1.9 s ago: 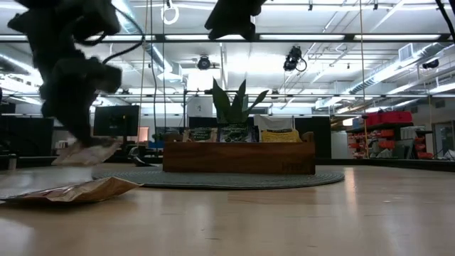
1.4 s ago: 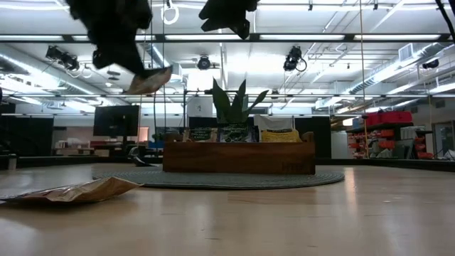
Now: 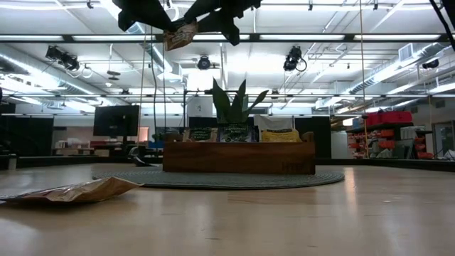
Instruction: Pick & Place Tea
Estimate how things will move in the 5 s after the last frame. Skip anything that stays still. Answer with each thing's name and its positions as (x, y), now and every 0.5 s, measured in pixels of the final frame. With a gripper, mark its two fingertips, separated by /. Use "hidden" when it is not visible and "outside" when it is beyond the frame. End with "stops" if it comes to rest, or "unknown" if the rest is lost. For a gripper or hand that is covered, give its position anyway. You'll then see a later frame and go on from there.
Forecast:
peach-colored tea packet: (181, 35) (182, 23) (184, 11) (193, 14) (206, 49) (207, 90) (201, 113) (200, 127) (200, 134) (200, 139) (200, 143)
robot's left gripper: (173, 30)/(173, 30) (174, 30)/(175, 28) outside outside outside (125, 1)/outside stops
robot's right gripper: (186, 16)/(190, 29) (191, 24)/(191, 24) (200, 5)/(200, 5) outside (218, 40)/(218, 40) (216, 82)/(216, 82) (208, 97)/(208, 97) (208, 116)/(208, 116) (209, 122)/(209, 122) (205, 126)/(206, 126) (199, 80)/(204, 84)

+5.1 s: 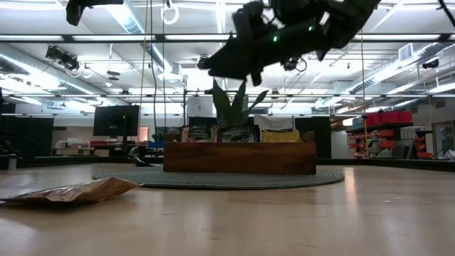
robot's left gripper: (125, 3)/outside (137, 23)/(139, 18) (149, 44)/(152, 39) (162, 68)/(165, 64) (181, 85)/(183, 80) stops
robot's right gripper: (203, 67)/(208, 74) (239, 50)/(240, 53) (251, 64)/(251, 64) (261, 82)/(261, 82) (263, 93)/(263, 94) (248, 123)/(251, 127) (230, 134)/(243, 151) (217, 140)/(230, 156) (227, 147)/(241, 161) (224, 152)/(238, 166) (221, 148)/(234, 163)

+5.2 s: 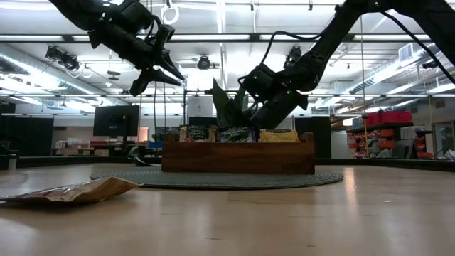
orange mango tea packet: hidden hidden hidden hidden hidden (206, 101) (219, 65) (222, 48) (220, 46) (219, 46) (209, 38)
robot's left gripper: (181, 84)/(184, 79) (181, 84)/(184, 79) (181, 84)/(184, 79) (181, 84)/(184, 79) (181, 84)/(184, 79) (181, 84)/(184, 79) (192, 55)/(195, 43) (197, 53)/(201, 37) (208, 52)/(210, 41) (208, 43)/(209, 43) (198, 35)/(198, 35)
robot's right gripper: (221, 150)/(234, 164) (220, 150)/(232, 162) (220, 152)/(230, 162) (217, 158)/(224, 166) (220, 157)/(221, 157) (218, 111)/(218, 111) (231, 63)/(231, 63) (235, 51)/(235, 51) (234, 48)/(234, 48) (230, 44)/(230, 45) (243, 33)/(246, 44)

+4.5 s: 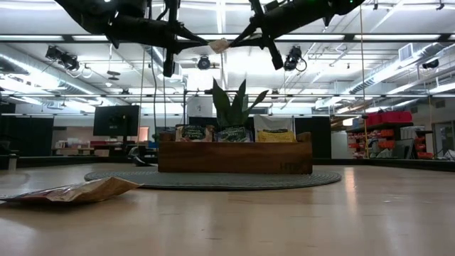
orange mango tea packet: (219, 46) (209, 38) (198, 30) (192, 25) (193, 24) (194, 24) hidden hidden hidden hidden hidden
robot's left gripper: (208, 43)/(209, 43) (198, 35)/(198, 35) (182, 15)/(182, 15) (182, 28)/(182, 28) (180, 25)/(180, 25) (179, 26)/(179, 26) (183, 27)/(183, 26) (197, 18)/outside (208, 5)/outside (208, 4)/outside outside
robot's right gripper: (230, 44)/(230, 45) (243, 33)/(246, 44) (253, 13)/(254, 29) (237, 1)/(236, 22) (207, 11)/(209, 41) (202, 6)/(203, 29) (206, 20)/(206, 21) (226, 13)/(226, 13) outside outside outside

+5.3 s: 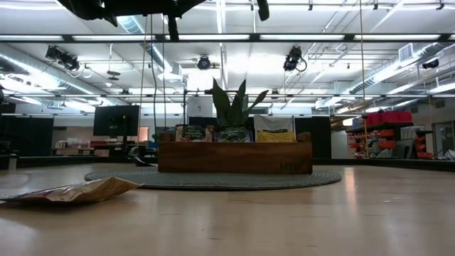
orange mango tea packet: hidden hidden (214, 16) (213, 24) (212, 27) (212, 28) (233, 26) (258, 57) (278, 89) (281, 117) (281, 129)
robot's left gripper: outside (209, 7)/(209, 7) (208, 21)/(208, 21) (206, 30)/(206, 30) (205, 33)/(205, 33) (205, 33)/(205, 32) (203, 32)/(203, 23) (188, 14)/(188, 4) (182, 18)/(183, 8) stops
robot's right gripper: outside outside outside/(238, 2) outside/(227, 15) (216, 10)/(219, 26) (215, 19)/(216, 20) (235, 18)/(235, 18) (264, 28)/(264, 28) (282, 80)/(282, 80) (284, 111)/(284, 111) (282, 133)/(282, 133)

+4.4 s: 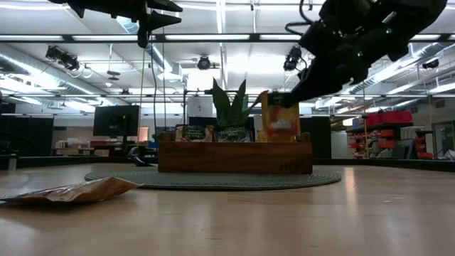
orange mango tea packet: (281, 114) (281, 127) (281, 139) (281, 144) stops
crinkled tan tea packet: (71, 191) (71, 191) (71, 191) (71, 191) (71, 191) (71, 191) (71, 191) (71, 191) (71, 191) (71, 191) (81, 191)
robot's left gripper: (182, 20)/(183, 11) (182, 20)/(183, 10) (182, 20)/(183, 10) (180, 28)/(181, 19) (166, 46)/(167, 35) (154, 38)/(152, 25) (117, 59)/(119, 40) (87, 107)/(105, 87) (29, 163)/(61, 144) (24, 192)/(58, 175) (31, 223)/(41, 219)
robot's right gripper: (284, 102)/(284, 102) (282, 133)/(282, 133) (282, 128)/(280, 128) (268, 70)/(268, 77) (265, 59)/(265, 61) (271, 56)/(271, 57) (283, 48)/(283, 49) (288, 49)/(287, 50) (289, 51)/(289, 52) (294, 57)/(293, 58) (295, 62)/(295, 63)

